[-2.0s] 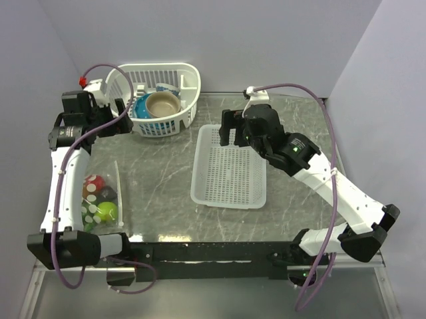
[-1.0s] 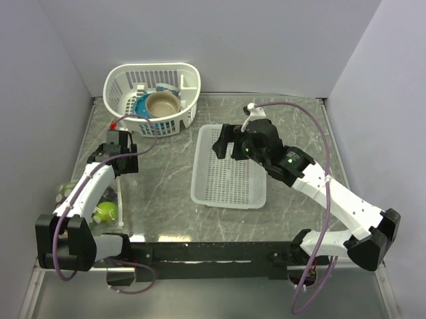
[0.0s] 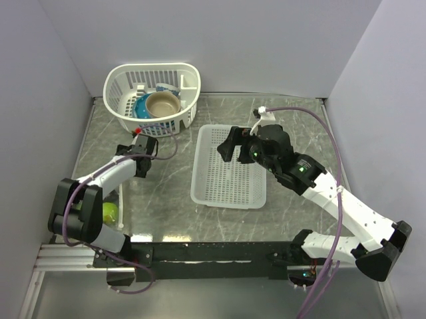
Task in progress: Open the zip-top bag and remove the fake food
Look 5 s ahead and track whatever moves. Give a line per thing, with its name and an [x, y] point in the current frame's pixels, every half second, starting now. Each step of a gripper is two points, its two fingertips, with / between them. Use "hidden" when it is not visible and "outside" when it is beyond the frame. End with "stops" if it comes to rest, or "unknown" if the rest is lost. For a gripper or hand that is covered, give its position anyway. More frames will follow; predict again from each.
polka-dot zip-top bag: [95, 199] [95, 199] [124, 180] [149, 171] [159, 167] [161, 166] [165, 168] [160, 185] [160, 187] [165, 184] [180, 171]
shallow white perforated tray: [229, 167] [229, 167] [229, 167] [235, 167] [240, 167] stops
green toy apple: [108, 213] [109, 213] [132, 187] [152, 178] [162, 175] [166, 172] [150, 175] [143, 185] [142, 187] [148, 182] [170, 154]
dark purple toy fruit: [110, 196] hidden [135, 165] [155, 161] [165, 158] [167, 156] [167, 160] [163, 179] [162, 183] [168, 180] [188, 164]
green toy chili pepper: hidden hidden [127, 184] [143, 180] [153, 177] [156, 176] [167, 178] [161, 195] [159, 199] [162, 193] [172, 172]
red toy fruit: hidden hidden hidden [168, 148] [169, 146] [169, 144] [181, 156] [181, 181] [181, 188] [184, 185] [193, 183]
yellow toy food: hidden hidden [116, 191] [135, 188] [147, 186] [150, 185] hidden hidden hidden hidden [162, 180]
robot's left gripper: [114, 169]/[132, 172] [117, 178]/[120, 179] [144, 147]/[144, 147] [168, 141]/[168, 141] [180, 137]/[180, 137] [177, 133]/[177, 133] [177, 143]/[177, 143] [173, 169]/[173, 169] [172, 173]/[172, 173] [168, 156]/[172, 178] [125, 145]/[135, 160]
robot's right gripper: [219, 147]/[240, 147] [220, 147]/[242, 147] [227, 174]/[243, 175] [256, 178]/[262, 180] [257, 165]/[271, 167] [180, 153]/[199, 152] [187, 187]/[203, 168] [191, 177]/[205, 155] [179, 179]/[188, 158] [177, 167]/[177, 167] [202, 158]/[202, 158]

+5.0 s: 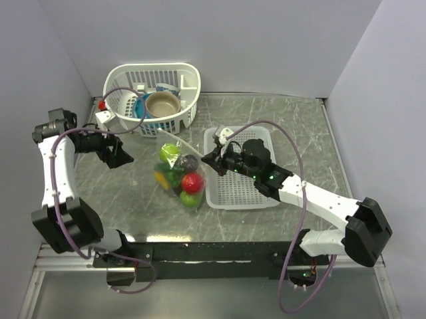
polka-dot zip-top bag: [180, 171] [181, 176] [182, 179] [184, 179] [165, 154] [180, 176] [165, 212] [158, 222] [158, 217] [165, 195] [173, 169]
green toy apple: [170, 154] [168, 162] [166, 165] [172, 163] [154, 140] [169, 162] [146, 202] [139, 210] [139, 208] [147, 193] [154, 167]
dark purple toy fruit: [188, 163] [190, 170] [190, 175] [192, 176] [173, 152] [186, 177] [156, 221] [148, 230] [151, 226] [160, 215] hidden
green toy chili pepper: [172, 171] [173, 177] [172, 180] [175, 179] [156, 156] [169, 179] hidden hidden hidden hidden hidden
red toy fruit: [192, 183] [196, 188] [194, 192] [196, 193] [174, 168] [189, 194] [173, 226] [167, 231] [170, 226] [178, 214] hidden
yellow toy food: [162, 179] [165, 187] [164, 187] [169, 187] hidden hidden [172, 185] hidden hidden [168, 167] [175, 145]
robot's left gripper: [123, 144]/[134, 159] [142, 151]/[146, 164] [156, 148]/[157, 165] [164, 151]/[164, 158] [141, 129]/[141, 129] [157, 143]/[157, 143] [160, 148]/[160, 151] [153, 143]/[153, 146] [140, 137]/[142, 141] [140, 143]/[142, 148] [142, 158]/[143, 162]
robot's right gripper: [202, 158]/[202, 158] [203, 166]/[203, 166] [201, 175]/[201, 175] [204, 177]/[204, 177] [201, 170]/[204, 165] [171, 144]/[177, 128] [163, 164]/[165, 148] [171, 215]/[174, 196] [177, 212]/[177, 212] [190, 168]/[190, 168] [175, 187]/[183, 164]

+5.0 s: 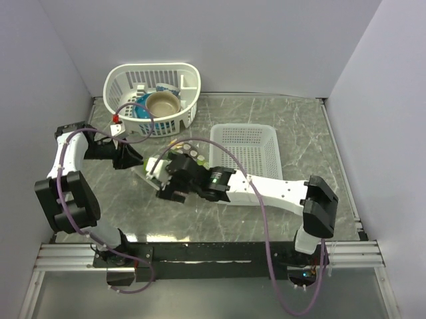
polka-dot zip-top bag: [173, 168] [173, 169] [173, 169] [173, 169] [173, 169] [175, 164] [179, 153] [173, 161] [169, 164] [162, 160] [174, 170]
green toy apple: [154, 167] [154, 167] [154, 167] [154, 167] [152, 167] [153, 163] [160, 150] [155, 152] [154, 152] [152, 148] [163, 156]
dark purple toy fruit: hidden hidden hidden [167, 182] [167, 178] [167, 175] hidden hidden [170, 165] [168, 163] [177, 170]
red toy fruit: hidden [187, 181] [186, 182] [186, 182] [186, 180] [190, 171] [201, 153] [191, 166] [186, 172] [181, 172] [190, 180]
yellow toy food: [175, 144] [176, 145] [176, 145] [176, 145] [174, 146] [172, 147] hidden hidden [142, 168] [135, 162] [144, 165]
robot's left gripper: [142, 158]/[143, 162] [135, 155]/[136, 159] [134, 154]/[135, 158] [133, 152]/[135, 156] [133, 151]/[135, 155] [132, 148]/[134, 153] [132, 130]/[140, 151] [144, 138]/[149, 162] [146, 144]/[147, 149] [145, 137]/[145, 137] [158, 145]/[158, 145]
robot's right gripper: [172, 189]/[180, 166] [165, 195]/[173, 175] [149, 191]/[162, 173] [156, 205]/[165, 188] [170, 188]/[174, 182] [175, 174]/[175, 174] [189, 147]/[189, 147] [179, 156]/[179, 156] [179, 163]/[179, 163] [174, 159]/[178, 153] [148, 145]/[150, 138]

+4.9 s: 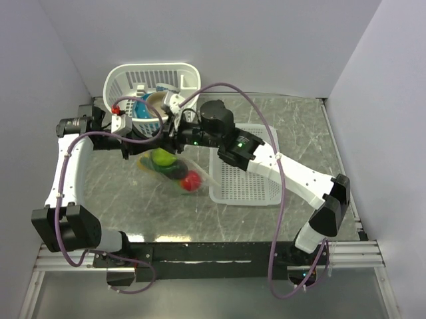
polka-dot zip-top bag: [175, 170] [170, 167] [170, 171] [174, 173] [175, 173] [174, 173] [175, 173] [169, 168] [161, 160] [157, 155] [165, 169]
green toy apple: [163, 156] [160, 156] [166, 158] [169, 160] [169, 161] [168, 161] [169, 161] [166, 156] [158, 146] [151, 142] [152, 165]
dark purple toy fruit: [178, 170] [174, 168] [181, 173] [182, 175] [182, 176] [181, 175] [182, 176] [177, 172] [168, 164] [163, 158] [167, 172]
green toy chili pepper: [166, 168] [162, 167] [164, 172] [167, 174] [167, 174] [166, 173] [167, 174] [166, 169] [158, 160] [150, 156] [159, 177]
red toy fruit: [190, 180] [186, 175] [192, 179] [193, 183] [193, 184] [191, 185] [192, 185] [187, 181] [178, 174] [174, 166] [181, 173]
yellow toy food: [144, 165] [137, 162] [141, 173] [145, 172] [146, 169] [144, 169] [145, 169] [141, 162] [134, 153] [127, 151] hidden
robot's left gripper: [158, 145]/[158, 145] [159, 146]/[159, 147] [161, 148]/[161, 148] [166, 151]/[166, 151] [166, 150]/[166, 150] [166, 150]/[166, 150] [166, 150]/[166, 150] [165, 147]/[165, 147] [152, 132]/[152, 132] [146, 130]/[146, 130] [151, 156]/[152, 162]
robot's right gripper: [149, 142]/[151, 135] [153, 158]/[155, 151] [166, 157]/[169, 150] [169, 153]/[172, 146] [163, 152]/[166, 145] [160, 147]/[161, 144] [161, 146]/[162, 144] [177, 155]/[178, 153] [196, 178]/[196, 176] [199, 192]/[211, 175] [183, 157]/[199, 140]

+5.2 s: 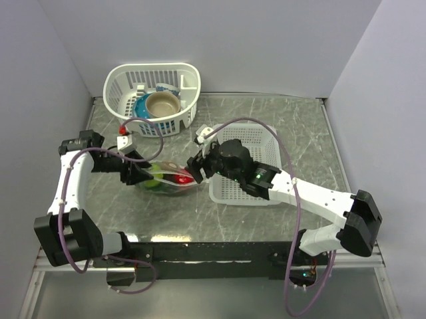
polka-dot zip-top bag: [169, 177] [165, 198] [165, 198] [164, 199] [161, 201] [158, 200] [158, 194] stops
green toy apple: [152, 177] [160, 215] [160, 216] [160, 216] [160, 219] [161, 216] [163, 215] [173, 208] [181, 247] [181, 251] [171, 234]
dark purple toy fruit: [169, 179] [176, 202] [176, 202] [176, 203] [175, 204] hidden hidden [193, 207] [210, 185] [210, 177] hidden
green toy chili pepper: [164, 188] hidden hidden hidden hidden hidden hidden hidden [184, 217] stops
red toy fruit: [184, 177] [184, 187] [184, 187] [184, 188] [180, 187] [174, 185] [174, 181] [172, 178] stops
robot's left gripper: [152, 166]/[154, 176] [147, 154]/[152, 172] [147, 163]/[154, 178] [146, 164]/[153, 178] [146, 173]/[153, 188] [151, 173]/[158, 189] [155, 175]/[155, 175] [145, 181]/[145, 181] stops
robot's right gripper: [185, 168]/[198, 153] [185, 183]/[187, 180] [198, 206]/[198, 206] [192, 219]/[192, 219] [182, 209]/[184, 206] [174, 217]/[186, 200] [177, 214]/[186, 200] [189, 212]/[200, 198] [199, 177]/[207, 170] [197, 195]/[212, 177] [187, 201]/[201, 185]

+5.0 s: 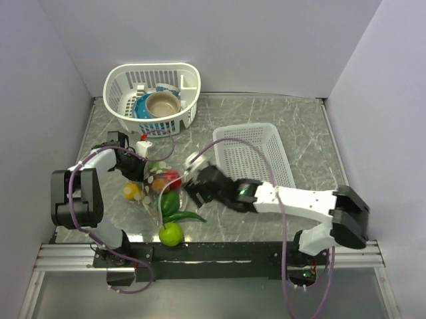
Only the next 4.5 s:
polka-dot zip-top bag: [157, 193] [156, 191] [155, 190] [154, 189] [154, 189] [155, 187] [154, 183] stops
green toy apple: [171, 234] [165, 236] [154, 235] [150, 236] hidden hidden [200, 163] hidden [238, 160] [238, 163]
green toy chili pepper: [183, 217] [183, 217] hidden [180, 212] [180, 211] [183, 207] [184, 206] stops
red toy fruit: [171, 179] [171, 178] [170, 176] [168, 175] [167, 175] [166, 173] [166, 169] stops
robot's left gripper: [143, 180]/[143, 180] [143, 178]/[143, 178] [141, 174]/[141, 174] [137, 176]/[137, 176] [136, 177]/[136, 177] [136, 178]/[136, 178] [135, 167]/[135, 167] stops
robot's right gripper: [191, 195]/[205, 182] [173, 226]/[184, 203] [163, 243]/[171, 220] [155, 250]/[161, 225] [148, 250]/[154, 225] [158, 240]/[164, 221] [193, 172]/[210, 158] [233, 160]/[254, 155] [185, 179]/[203, 163] [186, 211]/[195, 195]

